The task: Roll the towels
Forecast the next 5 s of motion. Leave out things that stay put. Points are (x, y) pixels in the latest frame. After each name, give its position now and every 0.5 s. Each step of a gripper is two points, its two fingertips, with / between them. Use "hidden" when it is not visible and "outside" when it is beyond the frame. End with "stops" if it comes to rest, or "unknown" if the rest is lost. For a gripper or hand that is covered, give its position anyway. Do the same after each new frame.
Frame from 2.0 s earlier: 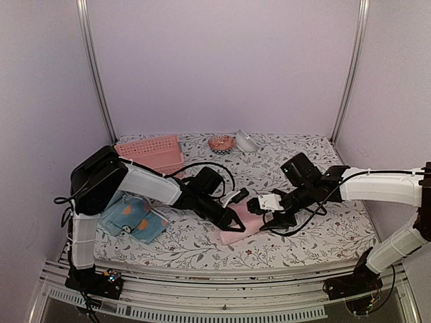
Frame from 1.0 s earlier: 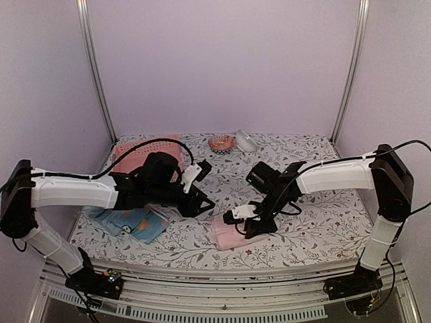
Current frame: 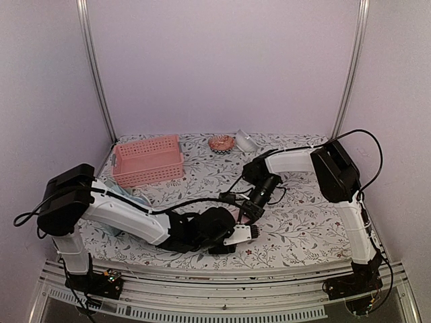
pink towel: (234, 225) (234, 223) (237, 225) (240, 227) (239, 228) (235, 229) (230, 233) (229, 233) hidden hidden (234, 218)
robot's left gripper: (233, 223)/(235, 242) (233, 229)/(234, 237) (232, 231)/(235, 239) (237, 229)/(240, 235) (238, 231)/(240, 235) (219, 219)/(226, 230) (201, 207)/(211, 223) (217, 224)/(222, 244) (227, 223)/(227, 243) (229, 224)/(228, 236) (227, 220)/(228, 226)
robot's right gripper: (239, 231)/(239, 231) (242, 228)/(242, 226) (274, 220)/(273, 211) (263, 233)/(260, 217) (250, 236)/(247, 222) (241, 234)/(239, 229) (235, 235)/(234, 232) (234, 232)/(233, 231) (234, 233)/(234, 233) (236, 231)/(236, 232) (263, 204)/(261, 201)

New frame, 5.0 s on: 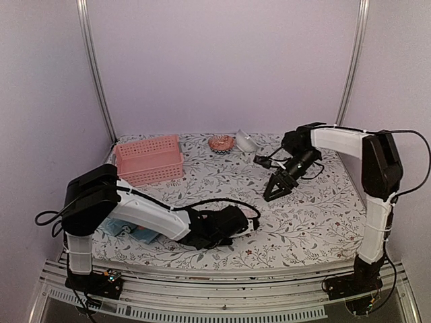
pink towel: (234, 218) (229, 215) (219, 178) (171, 148) (156, 148) (154, 156) (162, 161) (169, 160) (172, 158) stops
robot's left gripper: (227, 219)/(228, 225) (224, 210)/(226, 216) (217, 170)/(221, 175) (174, 137)/(179, 139) (146, 141)/(151, 142) (149, 149)/(154, 148) (160, 156)/(164, 155) (169, 157)/(173, 155) (171, 159)/(176, 156) (169, 162)/(177, 156) (166, 158)/(176, 152)
robot's right gripper: (266, 201)/(265, 198) (285, 211)/(285, 205) (283, 211)/(283, 205) (282, 214)/(283, 209) (282, 218)/(282, 214) (282, 221)/(282, 218) (282, 223)/(282, 220) stops

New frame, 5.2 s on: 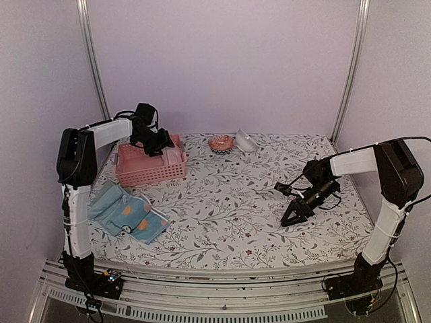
blue and orange polka-dot towel: (136, 219) (136, 219) (136, 219) (136, 219) (136, 219) (136, 219) (163, 212) (199, 203) (234, 195) (264, 213) (272, 229)
robot's left gripper: (163, 153)/(174, 146) (163, 142)/(178, 140) (157, 167)/(179, 175) (135, 171)/(160, 177) (127, 198)/(139, 199) (130, 204)/(134, 205) (186, 155)/(186, 155) (209, 189)/(209, 189) (247, 155)/(247, 155) (292, 153)/(292, 153) (215, 242)/(215, 242)
robot's right gripper: (282, 225)/(282, 222) (286, 212)/(286, 208) (302, 192)/(312, 172) (299, 196)/(310, 179) (297, 201)/(304, 185) (297, 205)/(302, 190) (297, 198)/(302, 185) (302, 177)/(307, 165) (309, 159)/(316, 151) (330, 147)/(338, 142) (324, 160)/(330, 155)

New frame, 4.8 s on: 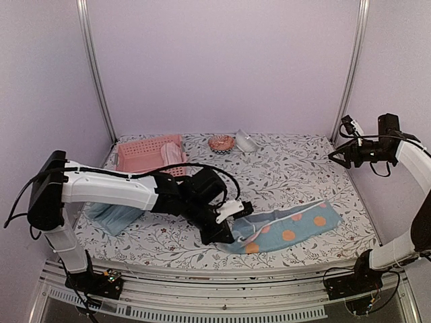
blue and orange polka-dot towel: (279, 229) (264, 230) (262, 230) (261, 229) (261, 229) (260, 229) (260, 228) (260, 211) (260, 183) (261, 156) (256, 157)
robot's left gripper: (232, 240)/(232, 240) (204, 237)/(204, 237) (194, 219)/(203, 228) (195, 196)/(206, 199) (199, 199)/(209, 202) (203, 200)/(210, 203) (206, 201)/(207, 201) (207, 201)/(207, 201) (207, 200)/(207, 200) (201, 143)/(201, 144) (185, 131)/(185, 131)
robot's right gripper: (329, 156)/(336, 150) (320, 180)/(325, 176) (322, 203)/(328, 200) (323, 206)/(329, 204) (325, 207)/(330, 205) (325, 208)/(330, 206) (324, 210)/(328, 209) (322, 210)/(324, 209) (323, 209)/(324, 209) (335, 139)/(335, 139) (347, 123)/(347, 123)

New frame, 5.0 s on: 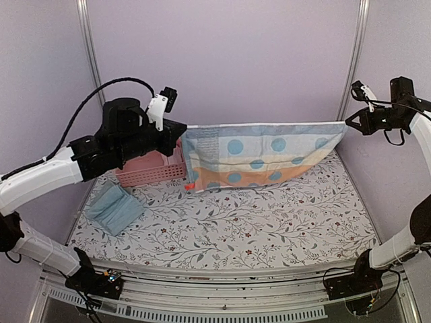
blue and orange polka-dot towel: (256, 155) (261, 198) (265, 203) (265, 200) (265, 200) (265, 200) (265, 200) (262, 201) (243, 213) stops
robot's left gripper: (185, 128)/(186, 128) (177, 155)/(177, 156) (200, 148)/(211, 151) (185, 155)/(201, 160) (169, 170)/(191, 182) (196, 166)/(212, 174) (213, 192)/(213, 192) (200, 205)/(200, 205) (174, 224)/(177, 225) (180, 229)/(180, 229) (180, 242)/(180, 242)
robot's right gripper: (346, 122)/(347, 121) (353, 149)/(354, 148) (327, 157)/(331, 157) (335, 151)/(342, 148) (323, 176)/(335, 170) (318, 186)/(329, 178) (316, 190)/(324, 183) (315, 190)/(322, 185) (318, 191)/(324, 183) (316, 220)/(317, 219) (316, 230)/(317, 228)

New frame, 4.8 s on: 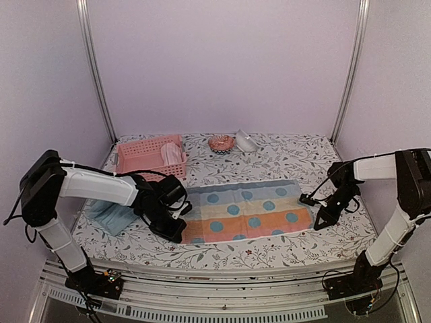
blue and orange polka-dot towel: (243, 213) (243, 216) (242, 220) (242, 221) (242, 221) (242, 221) (242, 221) (242, 221) (245, 219) stops
robot's left gripper: (180, 242)/(180, 242) (180, 246)/(180, 246) (183, 231)/(188, 234) (167, 184)/(175, 185) (172, 178)/(180, 179) (170, 189)/(178, 190) (170, 189)/(177, 190) (169, 188)/(177, 189) (170, 186)/(177, 186) (175, 189)/(180, 189) (176, 191)/(181, 191)
robot's right gripper: (316, 228)/(316, 227) (321, 233)/(321, 233) (326, 221)/(328, 215) (305, 161)/(317, 151) (303, 179)/(309, 177) (298, 187)/(304, 185) (294, 187)/(297, 186) (296, 188)/(297, 187) (301, 182)/(302, 181) stops

